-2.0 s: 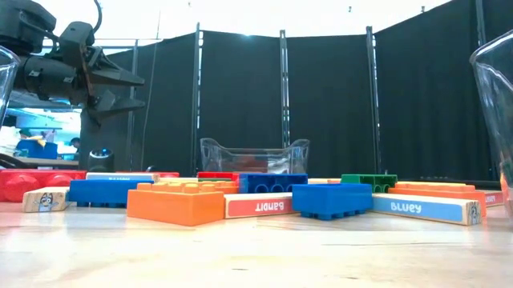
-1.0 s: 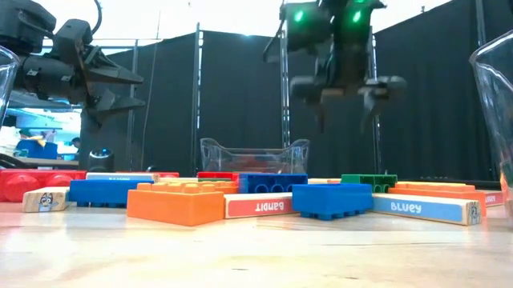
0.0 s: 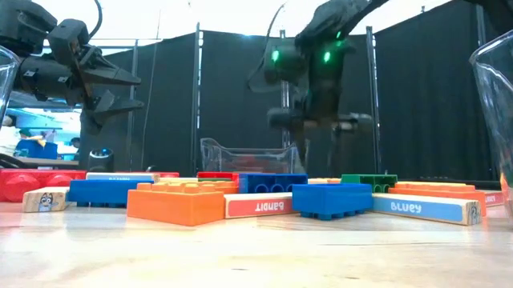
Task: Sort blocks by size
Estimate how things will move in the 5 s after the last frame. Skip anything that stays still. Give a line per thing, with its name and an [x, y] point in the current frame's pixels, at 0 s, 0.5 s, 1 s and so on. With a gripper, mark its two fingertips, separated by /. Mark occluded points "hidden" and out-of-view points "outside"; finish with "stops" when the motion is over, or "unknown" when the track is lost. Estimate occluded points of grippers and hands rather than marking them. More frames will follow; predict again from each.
orange wooden block: [335, 182] [335, 182] [335, 182] [335, 182] [317, 166] [272, 123] [236, 90] hidden hidden hidden hidden
robot's right gripper: [303, 156]/[329, 157] [333, 135]/[346, 134] [334, 141]/[350, 139] [333, 167]/[370, 166] [347, 185]/[367, 186] [332, 173]/[344, 175] [199, 53]/[210, 68] outside outside outside/[169, 9] [355, 61]/[362, 68]

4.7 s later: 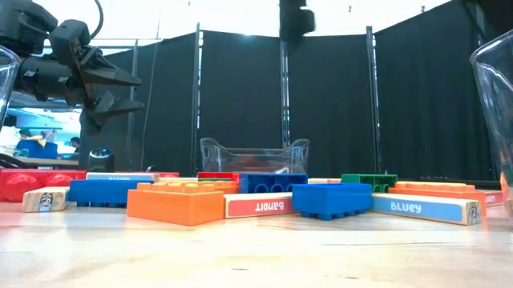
pink wooden block: hidden hidden hidden hidden [346, 147] [187, 19] hidden hidden hidden hidden hidden
robot's right gripper: [284, 33]/[290, 49] [370, 97]/[380, 101] [375, 165]/[392, 166] [389, 195]/[402, 192] [338, 144]/[346, 147] outside/[169, 12] outside outside [234, 57]/[238, 78] [284, 148]/[282, 152] [284, 192]/[284, 192]

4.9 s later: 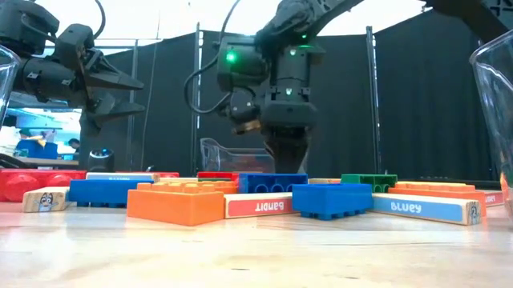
robot's right gripper: [282, 190]/[283, 191] [253, 128]/[255, 131] outside outside outside [213, 33]/[217, 48] [262, 143]/[265, 147] [254, 188]/[258, 184] [261, 160]/[262, 159] [272, 42]/[273, 43] [253, 132]/[269, 133]

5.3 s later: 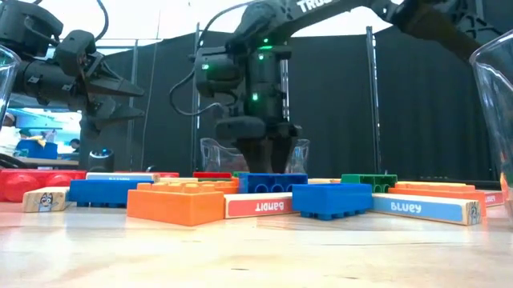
robot's right gripper: [260, 186]/[278, 181] [267, 190]/[268, 189] [261, 141]/[266, 141] [236, 164]/[263, 163] [243, 191]/[260, 190] [270, 119]/[285, 121] outside outside outside/[461, 11] [329, 132]/[341, 132] [325, 168]/[337, 168]

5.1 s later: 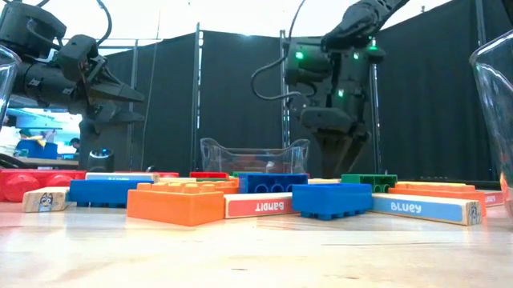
pale wooden block: hidden [337, 181] [220, 55] hidden hidden hidden hidden hidden hidden hidden hidden
robot's right gripper: [327, 175]/[339, 175] [338, 183]/[341, 184] [207, 48]/[211, 55] outside outside [218, 55]/[229, 77] [267, 125]/[283, 126] [265, 171]/[285, 172] [275, 193]/[290, 193] [297, 72]/[309, 81] outside

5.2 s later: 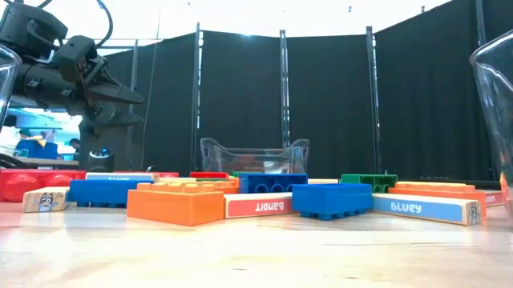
small orange toy brick: hidden hidden hidden hidden hidden [302, 150] [261, 118] [262, 149] [262, 174] stops
robot's right gripper: outside outside/[498, 19] [345, 114]/[347, 119] [348, 175]/[346, 174] [348, 192]/[349, 191] [299, 151]/[304, 154] [263, 105]/[273, 107] [260, 105]/[278, 113] [290, 119]/[306, 125] [278, 162]/[299, 166] [289, 180]/[311, 180]

